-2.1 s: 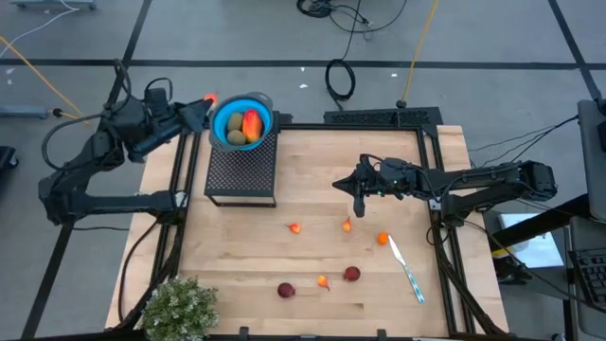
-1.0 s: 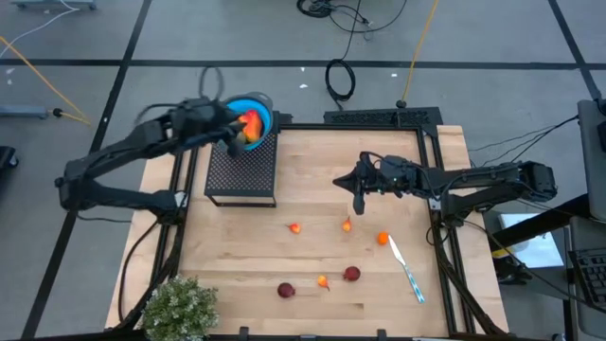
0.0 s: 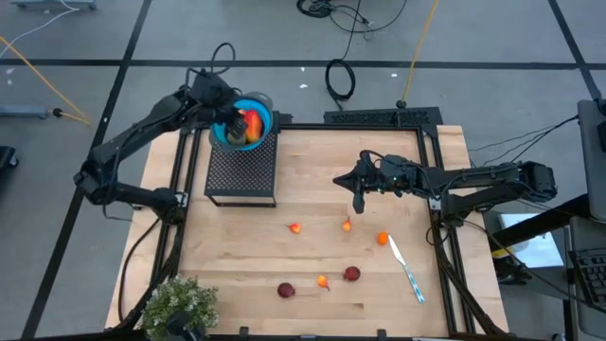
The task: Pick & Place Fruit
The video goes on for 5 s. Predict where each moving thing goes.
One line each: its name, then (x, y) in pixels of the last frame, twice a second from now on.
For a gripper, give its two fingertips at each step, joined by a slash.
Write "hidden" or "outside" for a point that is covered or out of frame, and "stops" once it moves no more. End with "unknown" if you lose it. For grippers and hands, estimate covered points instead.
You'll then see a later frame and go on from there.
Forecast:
robot's left gripper: (240, 112)/(243, 116) (241, 107)/(244, 111) (241, 107)/(245, 111) (241, 106)/(245, 111) (238, 101)/(246, 110) (242, 114)/(248, 125) (262, 141)/(265, 153) (278, 163)/(281, 176) (278, 184)/(281, 197) (261, 182)/(262, 195) (253, 180)/(253, 193)
robot's right gripper: (333, 180)/(333, 180) (333, 180)/(333, 180) (333, 180)/(333, 180) (333, 180)/(333, 180) (333, 180)/(333, 180) (334, 183)/(334, 183) (339, 206)/(339, 206) (356, 223)/(356, 223) (382, 236)/(382, 236) (389, 238)/(389, 238) (392, 244)/(389, 235)

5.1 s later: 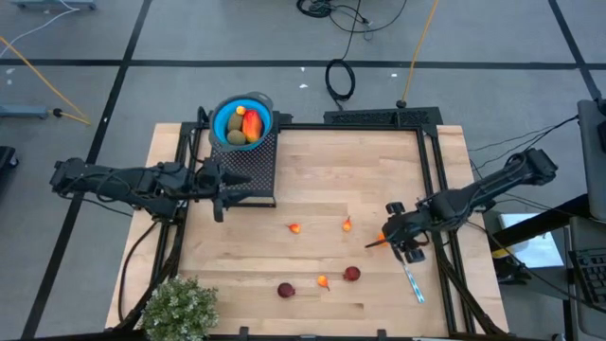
small orange: (383, 238) (383, 238) hidden hidden hidden hidden (351, 209) (345, 190) (342, 179) stops
robot's left gripper: (253, 180)/(254, 193) (253, 180)/(254, 193) (253, 180)/(254, 193) (253, 180)/(253, 193) (253, 180)/(254, 193) (253, 177)/(253, 189) (259, 178)/(259, 187) (275, 175)/(274, 183) (293, 169)/(291, 177) (321, 168)/(320, 177) (340, 170)/(339, 180)
robot's right gripper: (392, 247)/(388, 235) (388, 248)/(387, 231) (385, 248)/(385, 232) (384, 247)/(385, 232) (384, 244)/(384, 236) (368, 234)/(368, 226) (346, 210)/(345, 201) (339, 183)/(341, 174) (339, 181)/(341, 172) (339, 180)/(341, 171) (338, 186)/(341, 176)

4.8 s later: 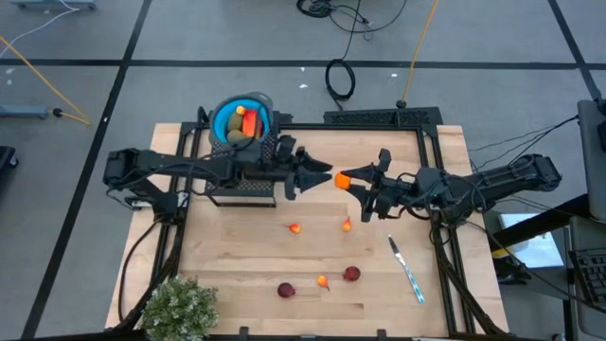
small orange: (342, 181) (340, 183) (338, 185) (338, 181) (337, 176) (336, 179) (331, 187) (328, 183) (328, 183) (321, 150) (318, 139)
robot's left gripper: (332, 168)/(331, 177) (345, 175)/(342, 185) (344, 180)/(343, 188) (344, 184)/(342, 189) (343, 175)/(342, 178) (341, 171)/(339, 178) (337, 181)/(336, 191) (335, 180)/(335, 189) (335, 178)/(335, 187) (326, 144)/(327, 149) (323, 134)/(321, 133)
robot's right gripper: (339, 183)/(341, 174) (338, 186)/(341, 176) (335, 187)/(337, 178) (333, 186)/(335, 176) (333, 190)/(338, 172) (336, 185)/(343, 167) (341, 181)/(348, 164) (356, 188)/(362, 171) (368, 184)/(374, 171) (378, 177)/(378, 177) (378, 183)/(378, 183)

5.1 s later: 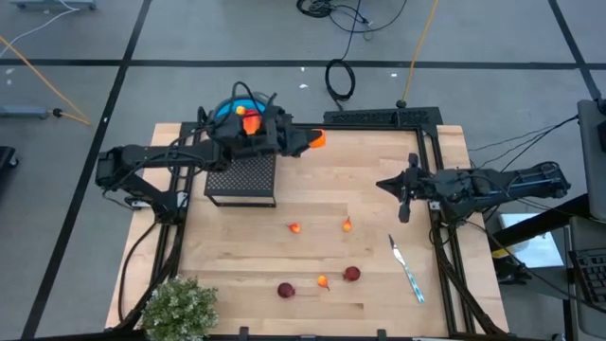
small orange: (317, 138) (318, 156) (289, 143) (264, 129) hidden hidden hidden hidden hidden (238, 124) (238, 124)
robot's left gripper: (323, 135)/(321, 134) (324, 152)/(324, 150) (294, 139)/(297, 138) (252, 125)/(257, 124) (242, 122)/(247, 123) (244, 120)/(249, 123) (242, 122)/(247, 127) (240, 118)/(250, 126) (241, 121)/(249, 127) (264, 154)/(268, 160) (268, 184)/(269, 192)
robot's right gripper: (377, 184)/(377, 184) (380, 187)/(380, 187) (382, 192)/(382, 192) (392, 186)/(392, 186) (393, 190)/(393, 190) (384, 197)/(384, 197) stops

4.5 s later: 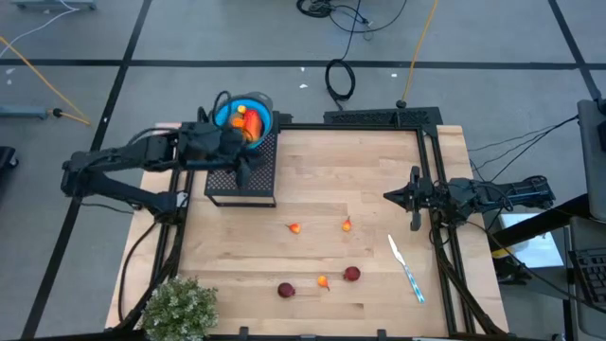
robot's left gripper: (264, 154)/(268, 160) (268, 184)/(269, 192) (267, 197)/(268, 204) (268, 197)/(269, 204) (281, 231)/(282, 240) (281, 264)/(281, 272) (280, 283)/(278, 292) (284, 287)/(280, 296) (289, 281)/(283, 298) stops

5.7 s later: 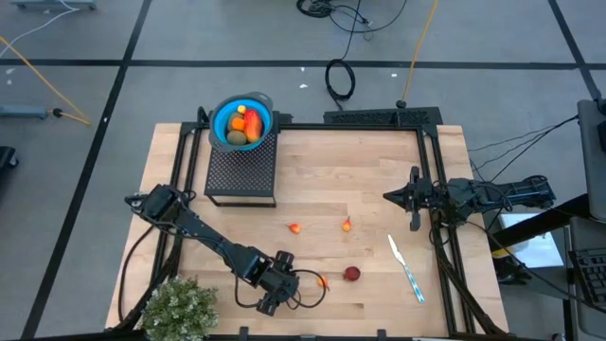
dark red pomegranate: hidden hidden (310, 253) (297, 259) (276, 270) (261, 265) (276, 196) (299, 199) (305, 198) (298, 183) (290, 167)
robot's left gripper: (291, 281)/(285, 298) (293, 281)/(289, 293) (304, 257)/(304, 270) (318, 253)/(311, 269) (283, 275)/(266, 291) (276, 272)/(258, 289) (287, 185)/(277, 196) (299, 183)/(293, 191) (317, 220)/(321, 229) (300, 205)/(307, 214) (296, 164)/(301, 176)

